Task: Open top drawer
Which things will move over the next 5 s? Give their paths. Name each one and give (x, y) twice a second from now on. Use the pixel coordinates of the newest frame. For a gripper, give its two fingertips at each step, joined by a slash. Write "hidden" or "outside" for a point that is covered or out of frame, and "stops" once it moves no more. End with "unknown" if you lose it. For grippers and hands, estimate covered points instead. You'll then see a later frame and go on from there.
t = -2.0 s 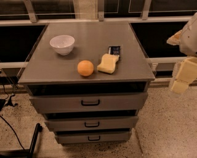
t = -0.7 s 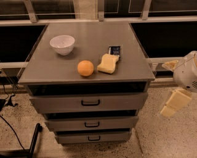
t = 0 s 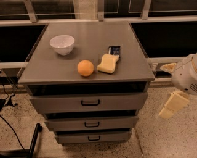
robot gripper: (161, 68)/(161, 119) (155, 76)/(154, 126) (148, 82)/(145, 130) (140, 86)/(136, 132) (131, 89)/(128, 133) (126, 90)/(124, 131) (123, 89)/(121, 127) (122, 87)/(120, 123) (120, 87)/(118, 121) (119, 88)/(117, 121) (119, 89)/(118, 122)

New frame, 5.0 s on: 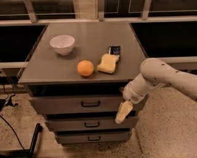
gray drawer with black handle: (89, 100) (88, 101) (88, 102) (88, 102) (88, 102) (88, 102) (88, 102) (88, 102) (88, 103) (88, 105) (88, 107)
robot gripper: (119, 89)/(118, 122) (121, 94)/(121, 128) (123, 99)/(125, 135) (123, 98)/(124, 133) (121, 93)/(123, 128) (121, 91)/(123, 126) (120, 91)/(123, 127) (119, 94)/(124, 132) (119, 96)/(125, 136) (119, 99)/(128, 139) (121, 103)/(131, 143)

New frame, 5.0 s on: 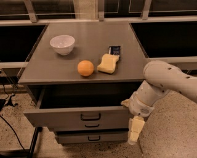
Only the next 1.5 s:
gray drawer with black handle: (88, 107) (88, 111) (88, 114) (88, 116)
robot gripper: (121, 103)/(131, 143) (126, 110)/(137, 150) (130, 115)/(142, 154) (131, 118)/(144, 156)

